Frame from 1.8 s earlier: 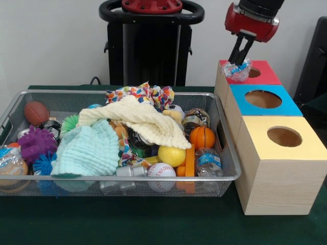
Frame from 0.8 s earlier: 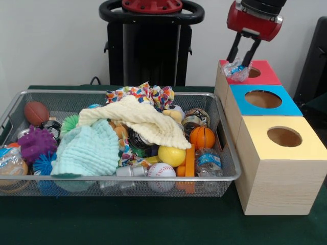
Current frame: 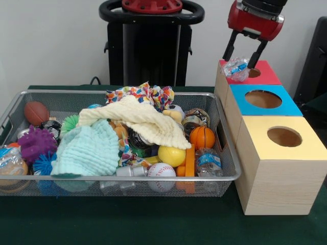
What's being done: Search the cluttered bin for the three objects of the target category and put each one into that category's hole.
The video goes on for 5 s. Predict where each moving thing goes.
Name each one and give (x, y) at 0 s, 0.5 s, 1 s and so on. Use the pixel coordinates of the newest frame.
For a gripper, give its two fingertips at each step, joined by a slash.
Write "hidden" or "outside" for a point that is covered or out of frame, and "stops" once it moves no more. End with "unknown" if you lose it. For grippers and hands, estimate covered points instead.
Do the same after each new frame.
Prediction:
gripper: (244, 65)/(226, 59) (245, 64)/(227, 58) (254, 59)/(236, 54) (256, 58)/(238, 52) (249, 54)/(232, 49) (245, 47)/(228, 42) (242, 42)/(225, 37) (236, 41)/(220, 36) (230, 43)/(214, 38) (228, 45)/(212, 40) (227, 48)/(211, 43)

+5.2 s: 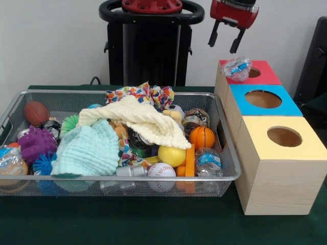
gripper: (227, 49)/(211, 44) (227, 50)/(211, 45) (229, 50)/(213, 46) (233, 50)/(217, 45) (234, 50)/(218, 45) (233, 52)/(218, 48) (232, 55)/(216, 51) (236, 55)/(221, 50) (238, 55)/(222, 51) (228, 59)/(213, 54) (223, 64)/(208, 58)

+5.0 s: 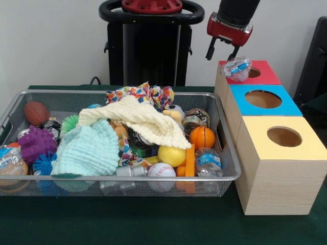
crushed clear plastic bottle: (238, 69) (238, 69) (238, 69) (238, 69) (238, 69) (238, 69) (238, 69) (240, 71) (247, 77) (253, 83) (256, 86)
gripper: (223, 64)/(208, 58) (223, 64)/(208, 58) (224, 64)/(209, 59) (226, 65)/(211, 59) (227, 65)/(212, 59) (227, 65)/(212, 60) (229, 66)/(214, 61) (239, 72)/(223, 67) (249, 77)/(232, 71) (253, 78)/(236, 73) (255, 79)/(238, 74)

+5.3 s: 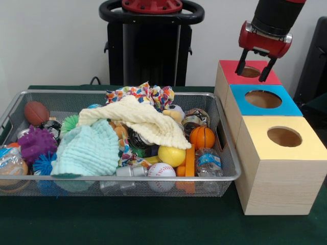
gripper: (255, 79)/(238, 74) (256, 78)/(239, 73) (256, 59)/(238, 54) (220, 48)/(200, 42) (186, 52)/(168, 45) (187, 71)/(168, 64) (189, 85)/(171, 79) (187, 95)/(170, 90) (187, 102)/(169, 97) (187, 107)/(170, 102) (191, 116)/(173, 112)

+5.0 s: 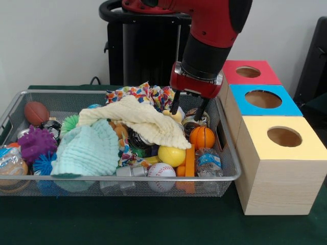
gripper: (191, 118)/(173, 113) (192, 124)/(174, 120) (192, 128)/(174, 124) (205, 140)/(187, 136) (214, 152)/(196, 149) (212, 160)/(194, 156) (212, 168)/(194, 164) (213, 170)/(194, 167) (215, 168)/(196, 166) (219, 170)/(200, 168) (221, 175)/(201, 173)

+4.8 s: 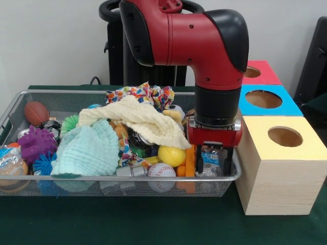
gripper: (220, 171)/(200, 170) (221, 175)/(201, 173) (221, 174)/(201, 172) (221, 171)/(201, 169) (218, 173)/(199, 170) (214, 177)/(196, 175) (215, 185)/(196, 183) (205, 188)/(205, 188) (204, 188)/(204, 188) (204, 188)/(204, 188) (213, 189)/(194, 186)

